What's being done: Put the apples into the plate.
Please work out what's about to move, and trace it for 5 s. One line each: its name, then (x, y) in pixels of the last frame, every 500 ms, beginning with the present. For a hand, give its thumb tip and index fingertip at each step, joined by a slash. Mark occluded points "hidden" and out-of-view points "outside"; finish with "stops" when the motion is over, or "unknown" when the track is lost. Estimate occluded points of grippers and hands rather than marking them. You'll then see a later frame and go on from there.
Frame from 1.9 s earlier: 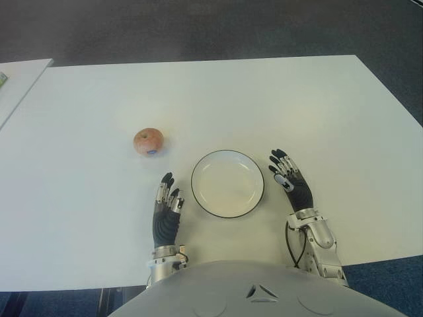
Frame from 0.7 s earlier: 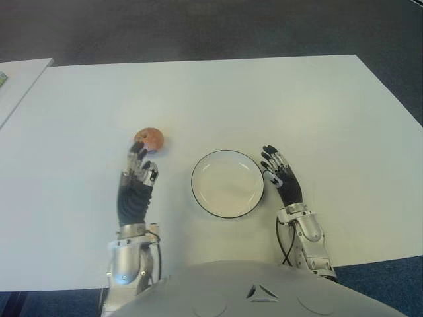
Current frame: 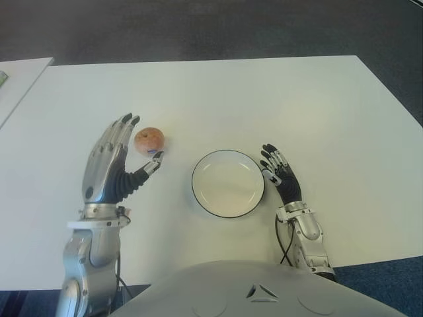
left robot hand: (163, 152)/(139, 117) (155, 148)/(138, 111) (147, 144)/(137, 104) (147, 144)/(138, 108) (149, 145)/(138, 113) (154, 149)/(141, 116) (156, 146)/(141, 114) (159, 146)/(145, 115) (162, 146)/(149, 117) (166, 146)/(152, 119) (169, 147)/(155, 119)
right robot hand: (263, 170)/(263, 145) (263, 168)/(263, 142) (262, 165)/(263, 139) (262, 166)/(262, 139) (264, 165)/(263, 139) (265, 164)/(265, 139) stops

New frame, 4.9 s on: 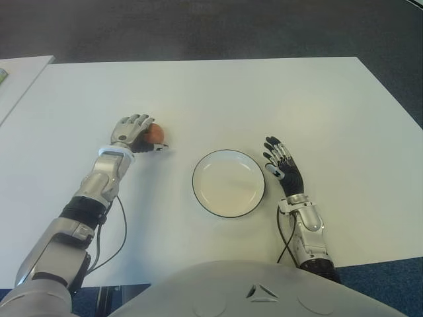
red apple: (149, 136) (151, 136) (152, 136) (153, 136) (153, 136) (150, 131) (148, 130) (147, 131) (147, 131) (147, 131) (149, 127)
left robot hand: (169, 147)/(155, 120) (172, 146)/(157, 119) (174, 146)/(159, 119) (176, 146)/(160, 119) (177, 145)/(160, 118) (169, 142)/(153, 115) (166, 142)/(150, 115) (165, 142)/(149, 117) (165, 141)/(148, 117) (166, 141)/(147, 117) (168, 137)/(148, 113)
right robot hand: (266, 165)/(266, 137) (270, 165)/(270, 138) (275, 165)/(273, 139) (280, 165)/(277, 139) (290, 169)/(286, 143) (297, 173)/(293, 145) (303, 174)/(299, 146) (309, 174)/(306, 147) (311, 172)/(307, 146) (312, 170)/(307, 145) (312, 168)/(307, 144)

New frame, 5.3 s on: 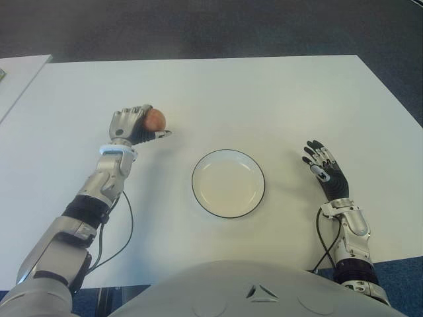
red apple: (152, 122) (157, 100) (182, 109) (218, 129) (241, 148) (246, 160) (242, 167) (236, 173) (230, 179) stops
left robot hand: (171, 133)/(152, 107) (178, 117)/(159, 82) (201, 129)/(186, 89) (233, 152)/(225, 108) (252, 173)/(251, 128) (255, 184)/(255, 140) (251, 191)/(252, 148) (245, 196)/(246, 156) (238, 202)/(240, 163) stops
right robot hand: (311, 166)/(307, 142) (309, 166)/(308, 141) (309, 164)/(308, 138) (308, 162)/(307, 136) (307, 162)/(305, 136) (305, 162)/(304, 137) (303, 163)/(303, 137) (302, 164)/(301, 137) stops

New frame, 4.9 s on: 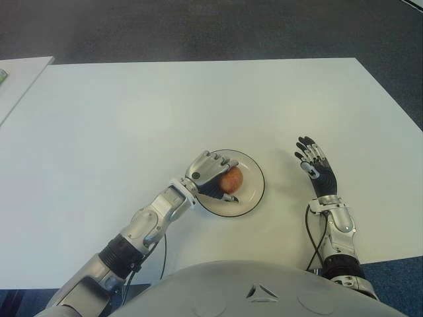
left robot hand: (239, 201)/(238, 162) (241, 199)/(238, 160) (241, 198)/(237, 161) (242, 197)/(238, 158) (242, 196)/(238, 156) (243, 195)/(239, 153) (238, 185)/(231, 144) (228, 175)/(216, 136) (195, 163)/(178, 135) (174, 161)/(156, 139) (173, 171)/(159, 151)

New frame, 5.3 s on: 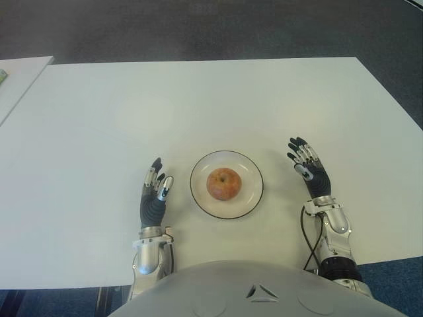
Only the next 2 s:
left robot hand: (172, 177)/(160, 158) (179, 177)/(165, 159) (186, 177)/(169, 161) (187, 178)/(171, 162) (188, 181)/(176, 164)
right robot hand: (295, 166)/(291, 139) (287, 177)/(282, 148) (278, 188)/(273, 157) (275, 191)/(265, 160) (272, 189)/(261, 159)

